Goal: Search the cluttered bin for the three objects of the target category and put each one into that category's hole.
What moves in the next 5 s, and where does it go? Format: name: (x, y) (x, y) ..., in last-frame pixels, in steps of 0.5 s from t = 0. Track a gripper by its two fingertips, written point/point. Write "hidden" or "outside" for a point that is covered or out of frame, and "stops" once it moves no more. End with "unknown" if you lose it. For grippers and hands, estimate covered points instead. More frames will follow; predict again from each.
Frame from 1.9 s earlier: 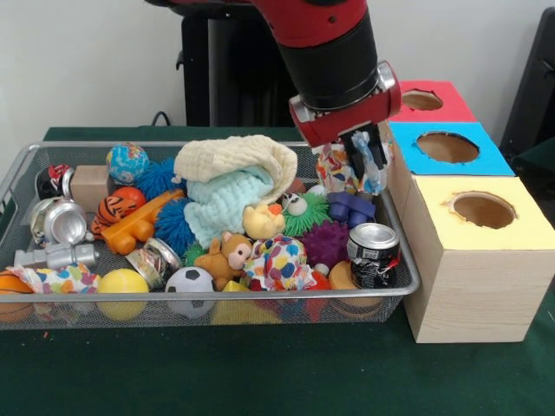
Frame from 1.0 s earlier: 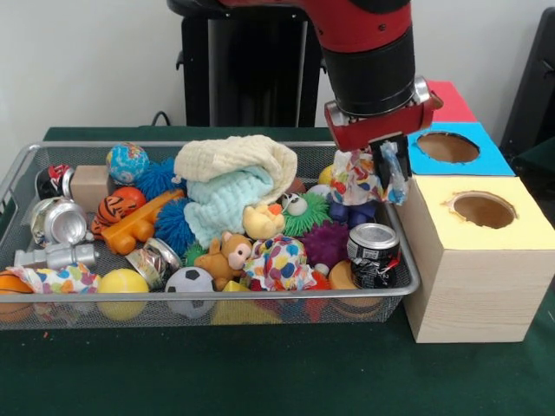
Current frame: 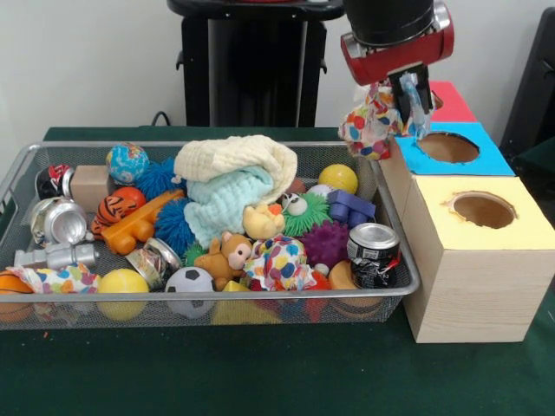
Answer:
crushed clear plastic bottle: (417, 107) (426, 110) (423, 142) (425, 151) (426, 152) (426, 151) (429, 148) (428, 146) (425, 131) (430, 119) (447, 119)
large polka-dot paper: (374, 121) (382, 121) (377, 145) (377, 151) (377, 151) (378, 150) (379, 147) (378, 146) (373, 138) (372, 127) (381, 118)
gripper: (410, 123)/(407, 124) (422, 118)/(420, 119) (418, 152)/(415, 153) (420, 160)/(417, 161) (421, 161)/(418, 162) (421, 160)/(418, 161) (425, 157)/(422, 158) (425, 154)/(422, 155) (421, 138)/(419, 139) (422, 125)/(419, 126) (443, 124)/(441, 124)

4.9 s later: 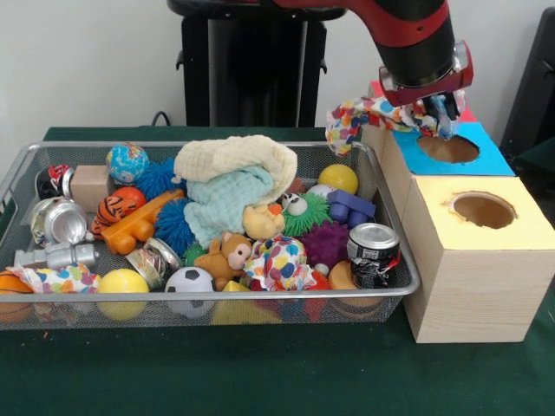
crushed clear plastic bottle: (447, 115) (449, 132) (448, 141) (448, 142) (447, 140) (450, 131) (454, 131) (454, 134) (449, 134) stops
large polka-dot paper: (380, 120) (387, 114) (393, 108) (393, 109) (392, 111) (391, 118) (391, 120) (390, 120) (388, 120) stops
gripper: (439, 122)/(437, 123) (448, 135)/(446, 136) (445, 159)/(440, 161) (459, 160)/(429, 168) (458, 157)/(428, 166) (455, 128)/(425, 139) (450, 116)/(419, 127) (447, 120)/(417, 132) (433, 123)/(403, 135) stops

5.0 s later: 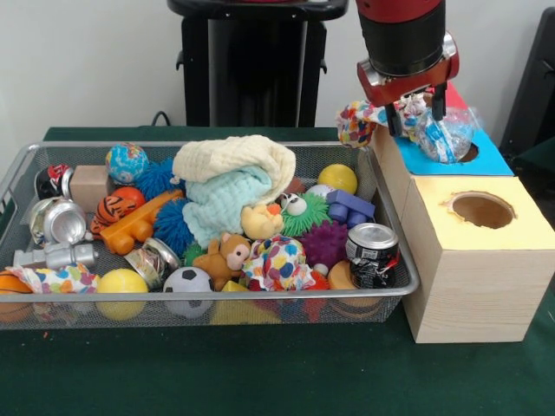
large polka-dot paper: (386, 120) (388, 118) (389, 117) (389, 117) (390, 117) (390, 116) (388, 114) (365, 119) (324, 140) (303, 161) (287, 173)
gripper: (429, 123)/(400, 136) (436, 106)/(406, 120) (440, 91)/(409, 105) (431, 95)/(401, 109) (411, 106)/(383, 119) (404, 101)/(377, 115) (389, 104)/(389, 104) (377, 104)/(377, 104) (301, 122)/(301, 122) (262, 131)/(262, 131) (255, 136)/(255, 136)

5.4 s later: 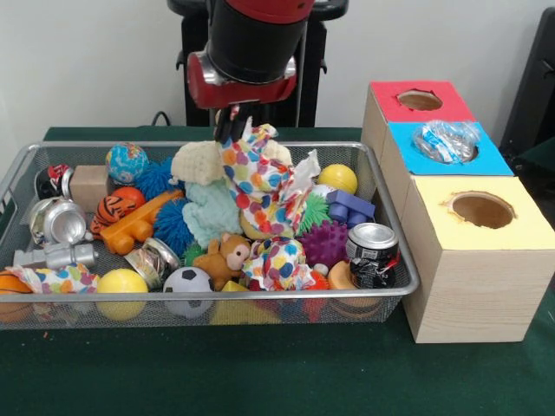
large polka-dot paper: (266, 180) (184, 196) (121, 220) (120, 245) stops
gripper: (220, 143)/(220, 143) (145, 146)/(145, 146) (97, 158)/(78, 158) (97, 171)/(59, 173) (110, 178)/(72, 180) (134, 172)/(97, 175) (176, 167)/(140, 173) (214, 167)/(178, 175) (263, 196)/(226, 205) (293, 218)/(252, 228) (299, 216)/(256, 227)

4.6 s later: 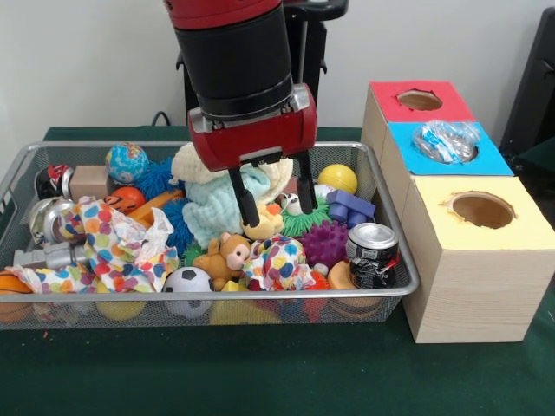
gripper: (295, 217)/(254, 227) (299, 216)/(256, 227) (299, 224)/(254, 235) (307, 254)/(263, 265) (311, 280)/(269, 291) (318, 291)/(279, 301) (312, 293)/(275, 303) (297, 284)/(260, 293) (281, 270)/(244, 278) (291, 265)/(254, 273) (312, 258)/(277, 266)

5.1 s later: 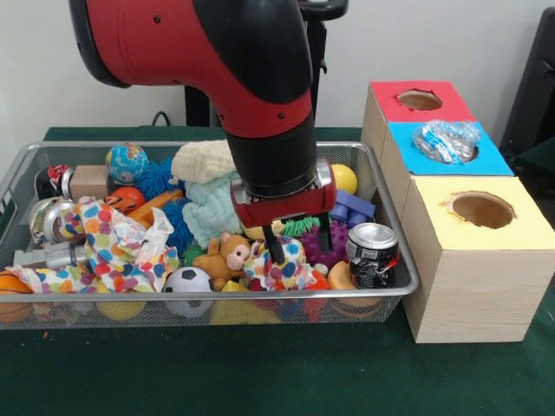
large polka-dot paper: (120, 245) (120, 245) (114, 247) (104, 247) (93, 247) (72, 242) (55, 233) (42, 215) (39, 206) stops
polka-dot paper bundle: (281, 266) (280, 273) (270, 280) (255, 282) (235, 280) (206, 279) (172, 279) (119, 276) (91, 274) (107, 281) (140, 280)
small soccer ball: (190, 292) (187, 292) (173, 291) (161, 290) (148, 289) (133, 282) (114, 274) (70, 263) (36, 264) (47, 283) (60, 290)
yellow tennis ball: (122, 294) (122, 294) (117, 294) (107, 294) (95, 294) (79, 289) (59, 281) (16, 266) (0, 269) stops
brown plush monkey: (224, 258) (224, 259) (215, 261) (204, 260) (194, 259) (173, 251) (154, 245) hidden hidden hidden hidden
yellow plush duck: (263, 221) (261, 222) (258, 223) (251, 224) (244, 223) hidden hidden (270, 284) (275, 286) stops
yellow wedge block: (242, 306) (238, 306) (221, 306) (209, 306) (195, 306) (177, 306) (158, 306) (127, 305) (97, 302) (97, 295) (103, 285)
small polka-dot paper: (57, 283) (57, 283) (53, 283) (44, 283) (33, 281) (23, 277) (17, 268) (22, 244) (36, 243) (42, 248) (48, 249)
crushed black can: (373, 256) (373, 256) (361, 258) stops
crushed silver can: hidden hidden (152, 262) (148, 258) (146, 257) (135, 256) (124, 254) hidden hidden hidden hidden
gripper: (315, 256)/(280, 265) (322, 274)/(289, 282) (312, 295)/(279, 301) (287, 304)/(257, 309) (255, 304)/(226, 309) (223, 303)/(194, 307) (193, 303)/(163, 307) (138, 297)/(106, 300) (100, 290)/(68, 292) (122, 300)/(88, 303) (165, 298)/(133, 300)

